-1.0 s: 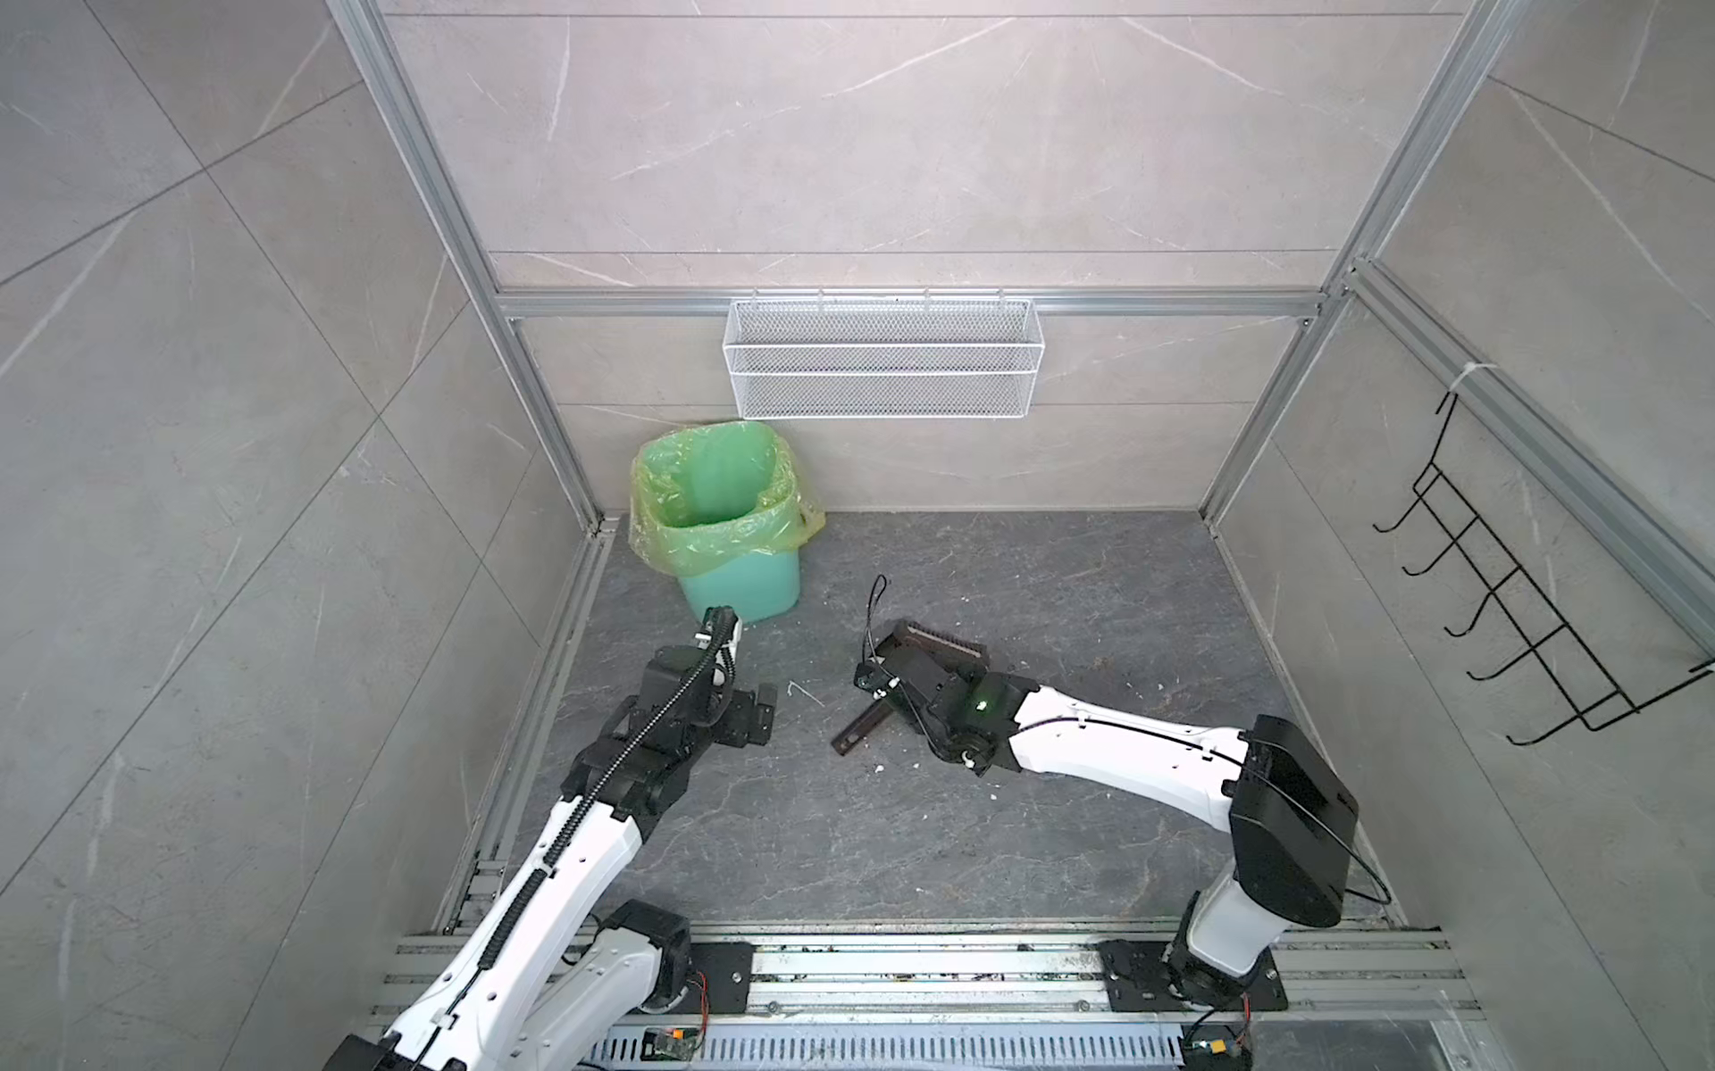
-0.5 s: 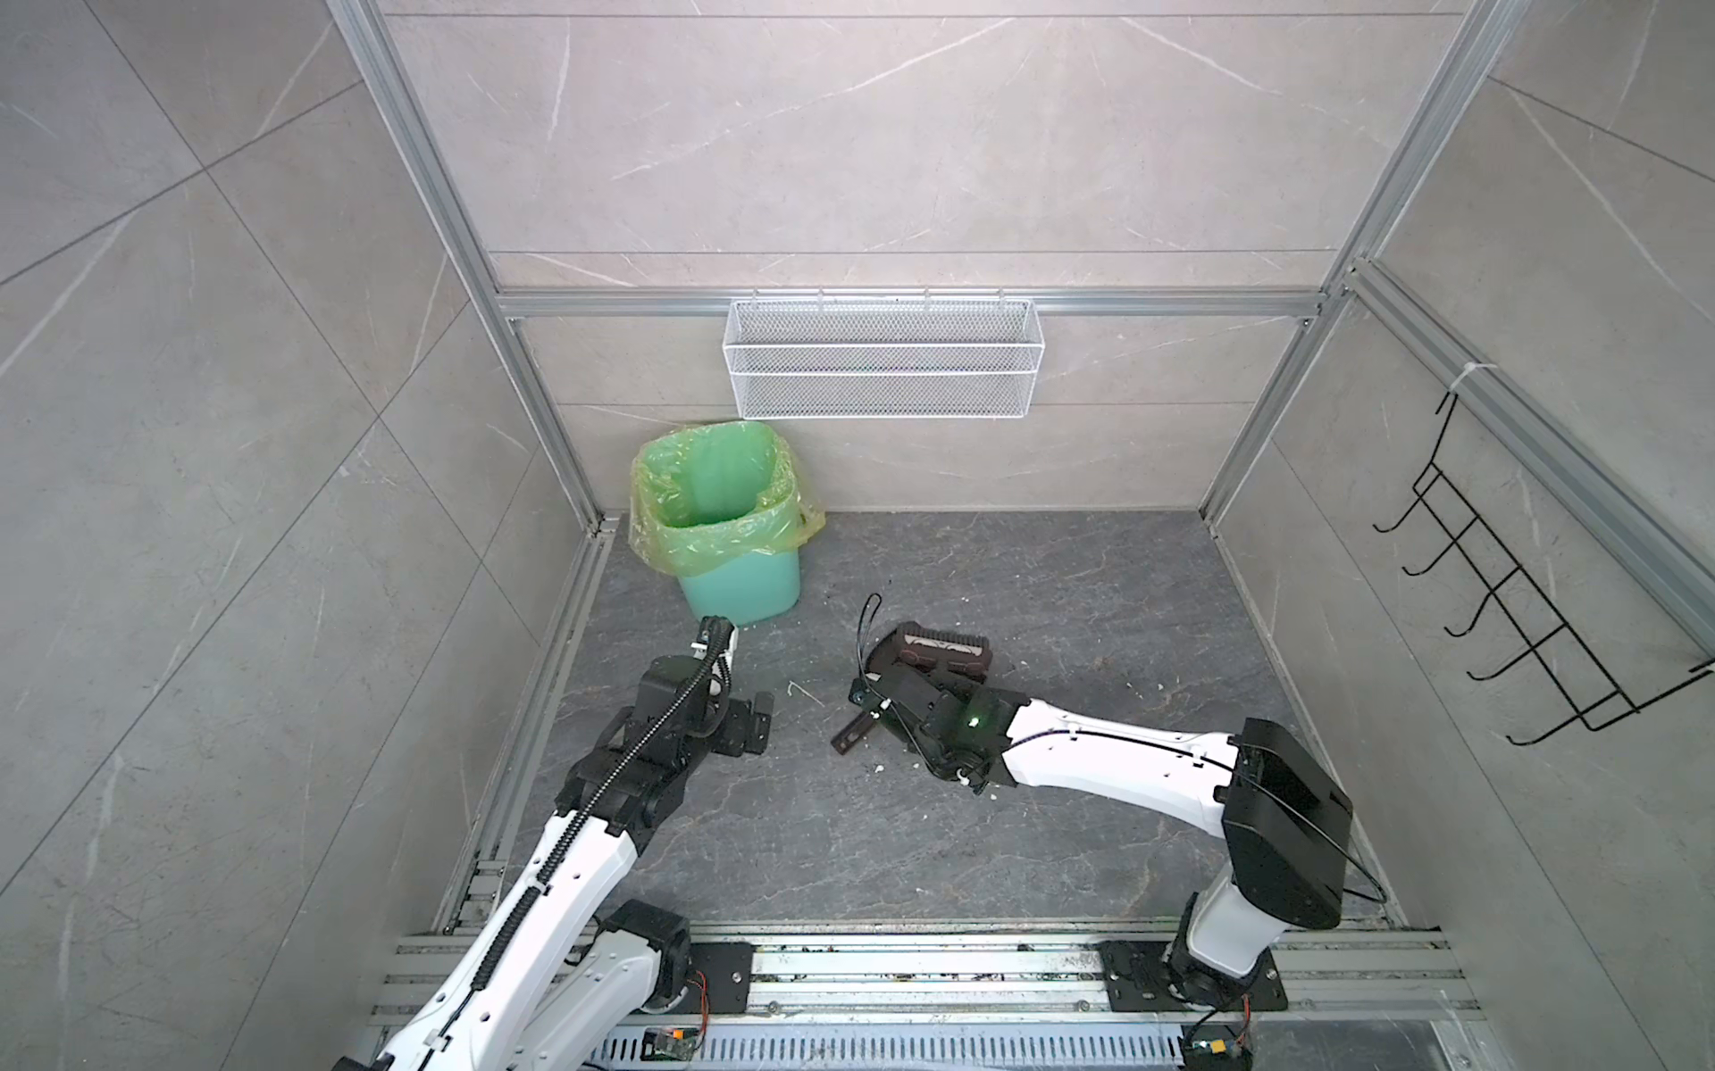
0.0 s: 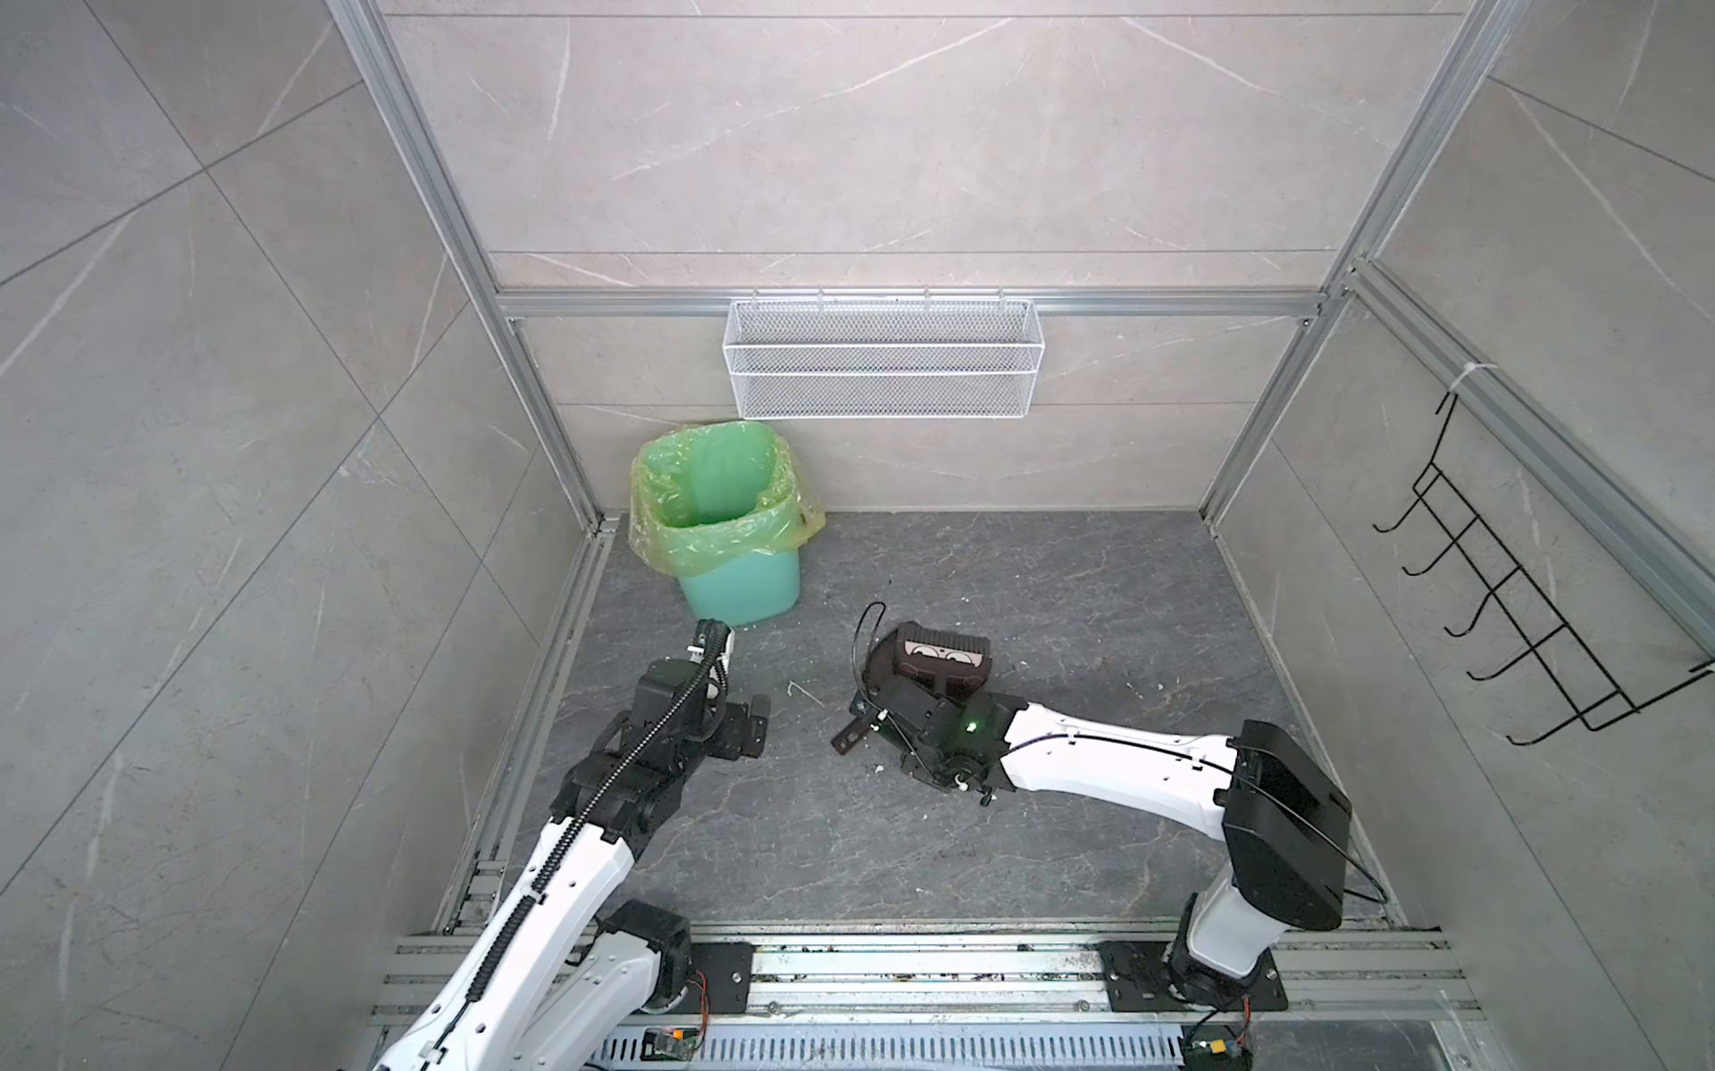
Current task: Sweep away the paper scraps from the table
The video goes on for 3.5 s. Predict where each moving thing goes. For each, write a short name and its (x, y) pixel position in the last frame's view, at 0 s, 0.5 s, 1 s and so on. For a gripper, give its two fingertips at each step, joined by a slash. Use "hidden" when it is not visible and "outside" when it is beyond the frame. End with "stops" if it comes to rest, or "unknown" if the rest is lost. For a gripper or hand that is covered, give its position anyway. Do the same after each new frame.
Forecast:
robot's left gripper: (686, 685)/(759, 698) (694, 689)/(764, 702) (654, 672)/(726, 675) (640, 678)/(707, 676) stops
robot's right gripper: (926, 746)/(939, 715) (914, 783)/(933, 745) (944, 689)/(988, 650) (1087, 639)/(1157, 640) (1109, 656)/(1177, 668) (1100, 648)/(1167, 658) stops

